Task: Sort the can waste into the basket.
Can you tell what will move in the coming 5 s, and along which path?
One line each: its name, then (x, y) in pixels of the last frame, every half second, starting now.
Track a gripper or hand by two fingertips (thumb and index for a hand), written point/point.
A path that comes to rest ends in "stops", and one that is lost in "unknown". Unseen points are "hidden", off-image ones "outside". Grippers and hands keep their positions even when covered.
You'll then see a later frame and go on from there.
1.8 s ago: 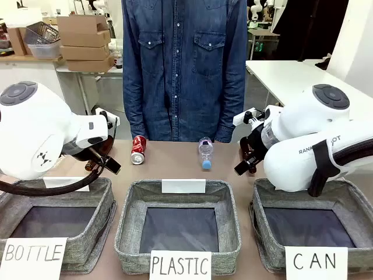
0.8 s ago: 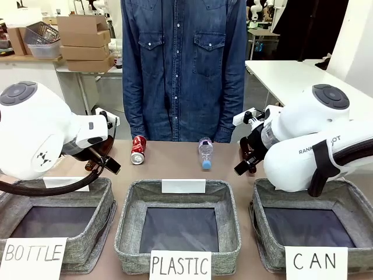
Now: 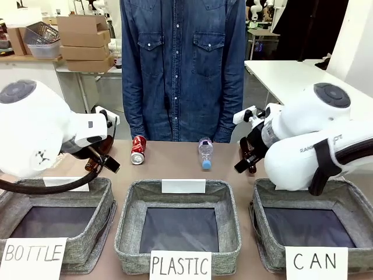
dark brown glass bottle: (248, 153) (248, 153) (248, 153) (248, 153) (248, 153) (248, 153) (248, 154) (210, 116) (177, 40) (177, 40) (171, 29)
hand on the left: outside outside outside outside outside outside outside outside outside (165, 38)/(167, 61) (164, 29)/(180, 41)
hand on the right: outside outside outside outside (215, 143)/(220, 150) (226, 132)/(230, 142) (236, 143)/(246, 149) (205, 110)/(207, 122) (181, 43)/(166, 47) (182, 47)/(166, 48) (196, 54)/(174, 80)
robot's left gripper: (116, 171)/(97, 158) (87, 118)/(64, 101) (95, 132)/(79, 117) (29, 114)/(37, 126) (1, 77)/(13, 107) outside/(9, 108) (40, 96)/(29, 112) (86, 117)/(69, 125) (114, 123)/(97, 130) (10, 95)/(3, 117) outside
robot's right gripper: (256, 156)/(237, 169) (287, 114)/(264, 126) (281, 131)/(261, 137) (324, 132)/(324, 107) (334, 114)/(346, 77) (342, 115)/(357, 77) stops

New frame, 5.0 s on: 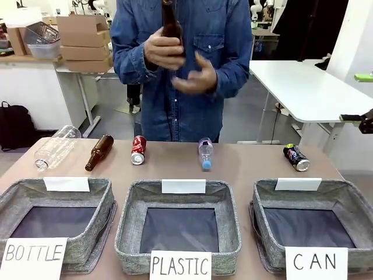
dark brown glass bottle: (171, 29) (102, 120) (47, 206) (50, 218) stops
amber brown glass bottle: (100, 151) (100, 151) (100, 151) (100, 151) (100, 151) (100, 151) (100, 151) (100, 151) (100, 152) (119, 122) (162, 52)
hand on the left: (164, 29)/(180, 41) (108, 118)/(99, 133) (64, 201)/(34, 217) (66, 208)/(31, 226) (140, 116)/(133, 121) outside outside (138, 135)/(132, 140) (121, 145)/(108, 149) (125, 118)/(114, 125) (155, 45)/(160, 56)
hand on the right: (196, 54)/(174, 80) (207, 103)/(200, 117) (215, 141)/(220, 145) (213, 140)/(217, 143) (209, 142)/(214, 148) (206, 142)/(211, 148) (203, 142)/(208, 149) (206, 143)/(210, 150) (208, 144)/(213, 150) stops
robot's left gripper: outside outside outside outside outside (80, 101)/(63, 115) (105, 114)/(84, 121) (128, 131)/(105, 134) (114, 116)/(95, 125) (6, 112)/(4, 129) outside

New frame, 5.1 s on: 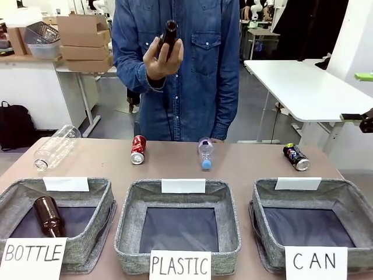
amber brown glass bottle: (167, 43) (143, 60) (71, 175) (74, 203) (75, 214) stops
small plastic bottle with blue cap: (206, 153) (206, 153) (206, 153) (206, 153) (206, 153) (206, 153) (206, 153) (206, 153) (206, 152) (207, 148) (207, 145)
hand on the left: (157, 39)/(166, 45) (139, 53)/(141, 64) (82, 163)/(62, 183) (86, 202)/(67, 212) (112, 151)/(105, 158) outside outside outside outside outside outside
hand on the right: (211, 144)/(216, 150) (212, 145)/(217, 151) (213, 143)/(219, 149) (213, 141)/(218, 146) (211, 143)/(216, 148) (206, 144)/(211, 150) (201, 142)/(206, 149) (202, 142)/(207, 149) (203, 142)/(209, 150) (201, 142)/(212, 151) (200, 142)/(216, 153)
robot's left gripper: outside outside outside outside outside (15, 94)/(9, 103) (113, 138)/(96, 135) (115, 134)/(98, 133) (144, 142)/(123, 146) (134, 136)/(111, 140) (134, 139)/(111, 143)

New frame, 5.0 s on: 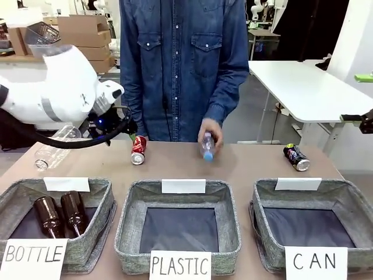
small plastic bottle with blue cap: (207, 145) (192, 54) (190, 48) (180, 104) (180, 162) (181, 219) (182, 230) stops
red soda can: (138, 150) (138, 150) (138, 150) (133, 150) (97, 139) (61, 127) (52, 137) (79, 144) (87, 145) (245, 134) (312, 183)
hand on the left: outside outside outside outside outside (146, 139)/(142, 144) outside outside outside outside (143, 139)/(126, 131)
hand on the right: (200, 142)/(216, 153) (205, 54)/(181, 59) (202, 50)/(178, 52) (182, 94)/(173, 118) (173, 151)/(179, 170) (164, 208)/(185, 222) (192, 137)/(197, 149) (206, 136)/(210, 142) (203, 139)/(209, 144) (205, 140)/(211, 145) outside
robot's left gripper: (134, 139)/(111, 143) (146, 151)/(124, 154) (143, 157)/(131, 159) (140, 154)/(131, 157) (131, 148)/(123, 151) (70, 131)/(66, 137) (49, 144)/(49, 146) (88, 159)/(89, 154) (86, 159)/(87, 154) (253, 154)/(247, 141) (313, 191)/(307, 178)
robot's right gripper: (342, 116)/(355, 78) (342, 116)/(355, 78) (342, 116)/(355, 78) (342, 116)/(355, 78) (342, 116)/(355, 78) (342, 116)/(355, 78) (342, 116)/(356, 78) (342, 116)/(355, 78) (343, 116)/(356, 78) outside outside

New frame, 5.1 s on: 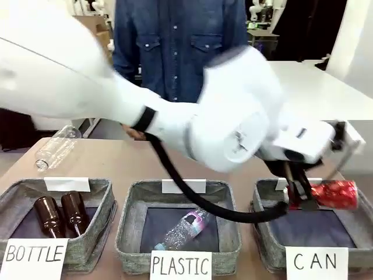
small plastic bottle with blue cap: (182, 230) (182, 230) (182, 230) (182, 230) (182, 230) (182, 230) (182, 230) (186, 231) (202, 234) stops
red soda can: (321, 195) (324, 196) (315, 207) (306, 218) (297, 229) stops
large clear plastic bottle: (57, 148) (57, 148) hidden hidden hidden hidden (160, 161) (171, 210) (173, 222) stops
hand on the left: (143, 139)/(126, 131) (76, 144)/(47, 139) outside outside outside outside (167, 137)/(145, 162) (171, 181)/(164, 202) (171, 188)/(160, 209) (165, 142)/(139, 163) outside
hand on the right: outside outside outside outside outside outside (218, 143)/(223, 149) (219, 143)/(224, 149) (220, 143)/(225, 149) (218, 145)/(222, 150) (207, 144)/(213, 150)
robot's left gripper: (316, 204)/(311, 191) (321, 211)/(313, 192) (320, 210)/(310, 187) (317, 200)/(304, 172) (302, 208)/(288, 181) (122, 176)/(130, 154) (21, 126)/(19, 137) (32, 108)/(27, 130) (27, 112)/(21, 132) stops
robot's right gripper: outside outside outside outside outside outside (334, 109)/(338, 64) (332, 108)/(335, 63) (332, 108)/(335, 63) (332, 108)/(335, 63) (315, 125)/(295, 104)

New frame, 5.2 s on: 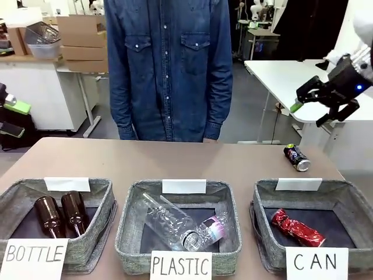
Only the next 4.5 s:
black Pepsi can: (297, 157) (297, 157) (297, 157) (297, 157) (295, 158) (293, 158) (302, 149) (314, 137) (336, 149) (346, 165)
hand on the right: (203, 143)/(209, 149) (202, 143)/(207, 149) (202, 142)/(207, 148) (208, 142)/(213, 148) stops
robot's right gripper: (317, 123)/(293, 109) (324, 122)/(296, 117) (325, 142)/(298, 144) (310, 155)/(286, 153) (299, 159)/(285, 158) (296, 159)/(288, 159) (297, 160)/(288, 159) (308, 142)/(298, 141) (349, 144)/(339, 141) (351, 173)/(344, 174)

